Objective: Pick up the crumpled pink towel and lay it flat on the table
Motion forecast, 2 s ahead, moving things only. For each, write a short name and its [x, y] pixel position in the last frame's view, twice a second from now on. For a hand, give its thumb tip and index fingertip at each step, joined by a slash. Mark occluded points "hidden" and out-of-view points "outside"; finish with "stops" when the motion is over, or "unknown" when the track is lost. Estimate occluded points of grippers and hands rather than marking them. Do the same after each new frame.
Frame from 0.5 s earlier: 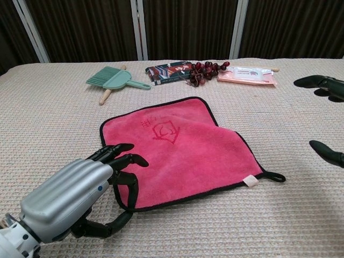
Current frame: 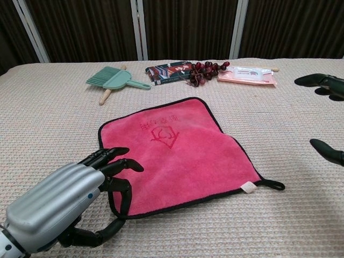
pink towel: [173, 157] [171, 161] [169, 166] stops
left hand: [123, 219]/[123, 216] [116, 226]/[116, 223] [97, 250]/[125, 193] [63, 225]/[101, 138] outside

